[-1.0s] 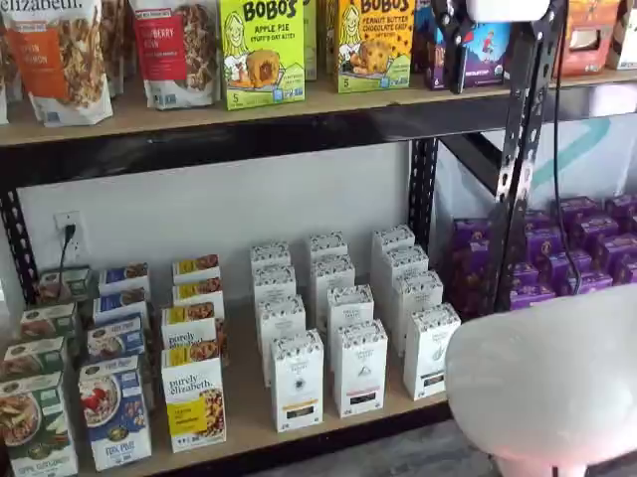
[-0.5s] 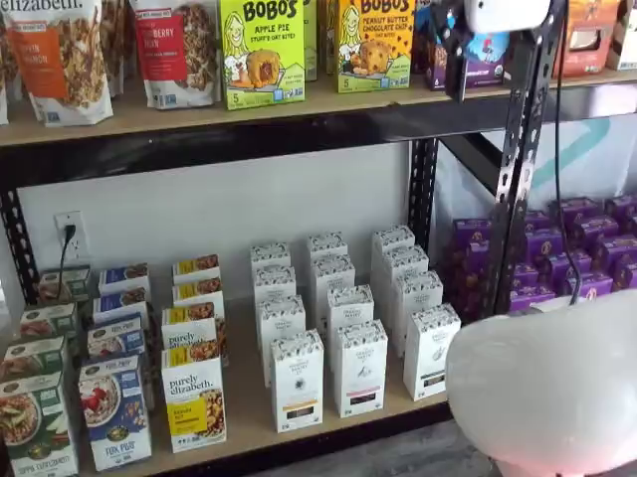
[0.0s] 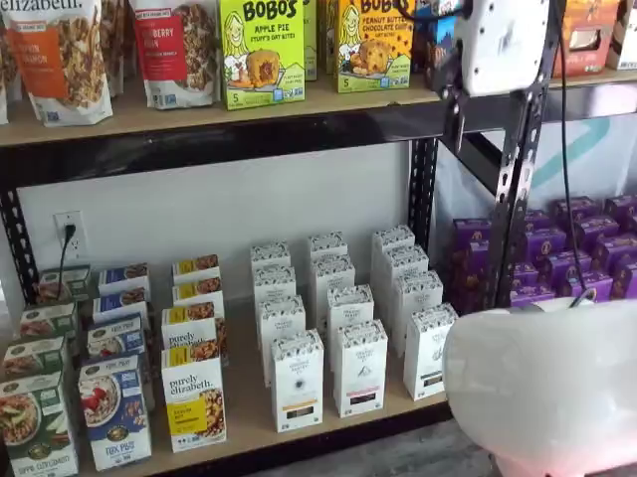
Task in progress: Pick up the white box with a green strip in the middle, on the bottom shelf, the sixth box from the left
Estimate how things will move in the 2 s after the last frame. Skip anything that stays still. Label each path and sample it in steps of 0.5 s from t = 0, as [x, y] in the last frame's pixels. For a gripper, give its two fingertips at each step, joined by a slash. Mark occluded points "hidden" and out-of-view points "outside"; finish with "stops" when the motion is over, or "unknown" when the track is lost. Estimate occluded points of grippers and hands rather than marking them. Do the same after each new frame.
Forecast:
white gripper with black fingers: [455, 152]/[523, 146] [440, 213]/[503, 206] [429, 278]/[484, 269] [419, 325]/[468, 316] [409, 347]/[456, 338]

